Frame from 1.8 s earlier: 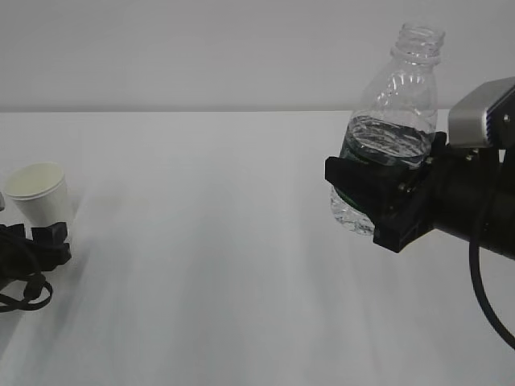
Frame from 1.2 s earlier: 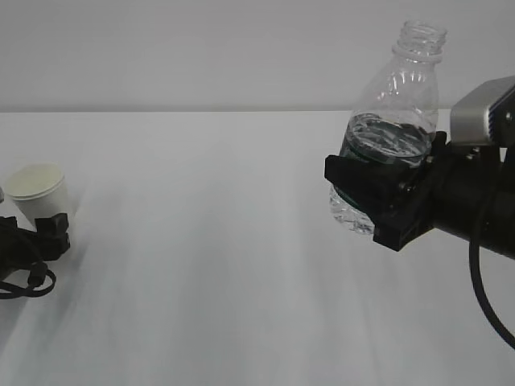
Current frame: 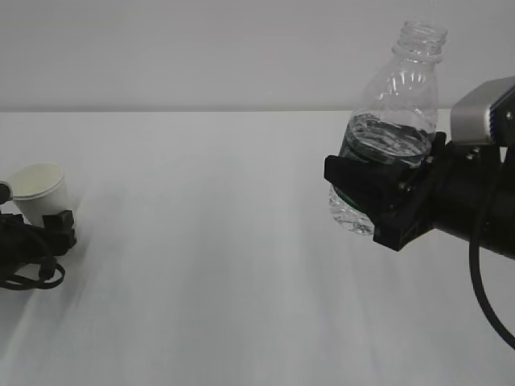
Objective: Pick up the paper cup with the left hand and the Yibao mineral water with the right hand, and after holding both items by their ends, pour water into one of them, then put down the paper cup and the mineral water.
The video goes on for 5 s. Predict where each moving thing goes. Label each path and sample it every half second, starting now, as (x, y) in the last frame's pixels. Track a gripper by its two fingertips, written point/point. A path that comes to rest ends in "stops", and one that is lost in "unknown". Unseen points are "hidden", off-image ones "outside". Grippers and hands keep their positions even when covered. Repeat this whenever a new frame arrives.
white paper cup: (43, 199) (42, 198) (41, 197) (43, 197) (49, 196) (54, 194) (51, 191) (52, 191) (53, 190) (58, 179) (68, 154)
robot's left gripper: (26, 220)/(68, 216) (28, 217)/(69, 213) (26, 214)/(66, 210) (25, 212)/(65, 210) (40, 211)/(78, 212) (38, 211)/(77, 212) (39, 192)/(77, 192) (44, 198)/(81, 199) (45, 196)/(81, 197) (53, 196)/(83, 197) (69, 160)/(96, 165)

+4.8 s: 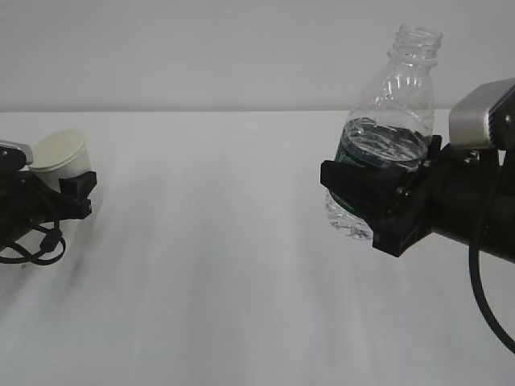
white paper cup: (65, 163) (85, 149) (108, 149) (119, 146) (134, 149) (162, 167) (192, 190) (217, 210) (230, 222) (231, 226) (247, 231)
clear water bottle with green label: (382, 141) (382, 141) (381, 143) (378, 147) (377, 148) (377, 148) (377, 149) (375, 148) (372, 138) (362, 121) (358, 120)
robot's left gripper: (64, 173)/(92, 178) (91, 155)/(116, 162) (126, 161)/(144, 172) (125, 141)/(141, 157) (151, 154)/(164, 174) (185, 174)/(196, 198) (213, 193)/(223, 222) (240, 216)/(249, 251) (246, 224)/(255, 259) (246, 228)/(255, 264) (265, 236)/(275, 276)
robot's right gripper: (327, 170)/(353, 151) (327, 170)/(353, 151) (327, 171)/(352, 152) (323, 179)/(347, 157) (323, 179)/(347, 158) (323, 179)/(347, 158) (322, 181)/(346, 159) (322, 184)/(346, 162) (322, 171)/(346, 147) (320, 157)/(342, 129) (320, 159)/(341, 128)

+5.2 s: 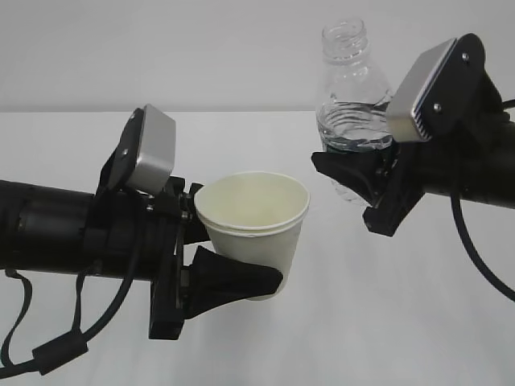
white paper cup: (253, 232) (253, 232) (253, 232) (253, 232) (255, 232) (255, 233) (265, 243) (269, 240) stops
clear water bottle with green label: (357, 120) (355, 109) (352, 109) (349, 114) (348, 117) (348, 112) (348, 110) (348, 113) (348, 116) (349, 119) (349, 122)
robot's left gripper: (265, 235)/(275, 275) (265, 235)/(275, 275) (265, 235)/(275, 275) (265, 235)/(275, 275) (268, 236)/(277, 276) (268, 236)/(278, 276) (281, 252)/(290, 296) (280, 239)/(292, 279) stops
robot's right gripper: (320, 159)/(340, 128) (321, 148)/(340, 114) (322, 151)/(338, 115) (323, 154)/(337, 115) (325, 155)/(337, 115) (327, 145)/(338, 104) (328, 145)/(338, 102) stops

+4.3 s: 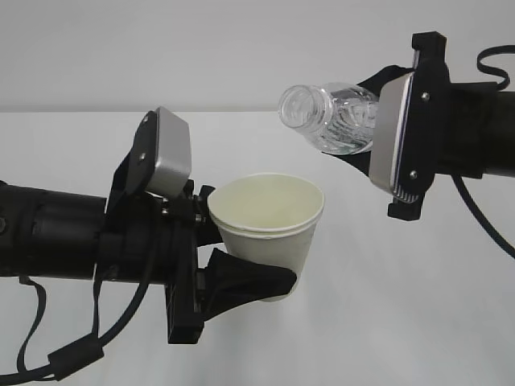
white paper cup: (266, 234) (267, 236) (269, 239) (270, 241) (270, 243) (270, 248) stops
clear water bottle with green label: (348, 117) (349, 121) (350, 124) (350, 127) (351, 129) (351, 132) (352, 125) stops
robot's left gripper: (276, 237)/(288, 276) (274, 240)/(287, 278) (280, 239)/(292, 278) (280, 242)/(291, 283) (280, 244)/(291, 284) (280, 248)/(291, 290) (280, 250)/(290, 292) stops
robot's right gripper: (330, 145)/(336, 102) (331, 144)/(335, 100) (332, 144)/(334, 100) (333, 144)/(333, 100) (330, 142)/(329, 99) (331, 142)/(328, 99) (331, 133)/(327, 91) (330, 125)/(326, 82) stops

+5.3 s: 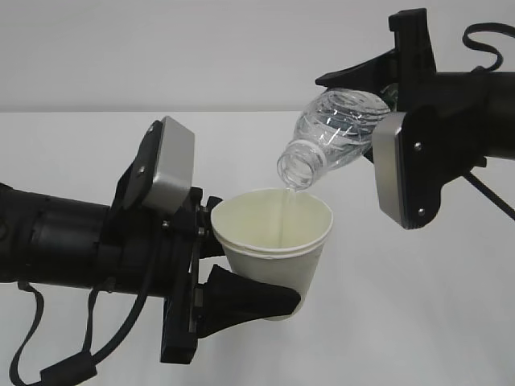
white paper cup: (272, 251) (272, 251) (272, 251) (272, 250) (270, 245) (270, 244) (270, 244) (270, 244) (270, 244) (270, 244) (269, 235)
robot's left gripper: (283, 252)/(292, 294) (283, 252)/(292, 294) (283, 252)/(292, 294) (283, 252)/(292, 294) (281, 247)/(292, 288) (281, 245)/(291, 286) (280, 245)/(291, 286) (280, 245)/(291, 286) (280, 245)/(291, 286) (280, 245)/(291, 286) (280, 235)/(292, 275)

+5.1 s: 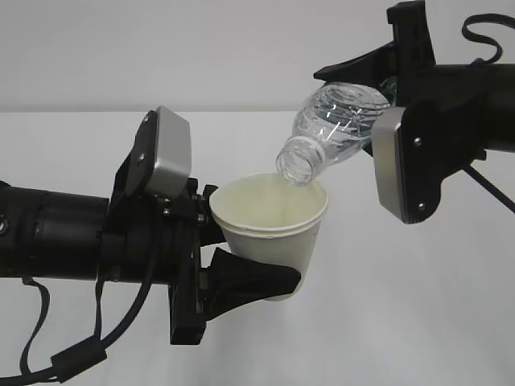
clear water bottle with green label: (350, 116) (350, 116) (349, 114) (349, 110) (348, 109) (348, 109) (348, 109) (348, 109) (348, 109) (348, 107) (348, 104)
robot's right gripper: (330, 118)/(324, 76) (330, 118)/(324, 76) (330, 116)/(323, 74) (330, 114)/(323, 72) (329, 110)/(323, 68) (329, 110)/(323, 68) (329, 110)/(323, 68) (329, 111)/(323, 69) (329, 111)/(322, 69) (329, 107)/(322, 65) (329, 104)/(322, 61)

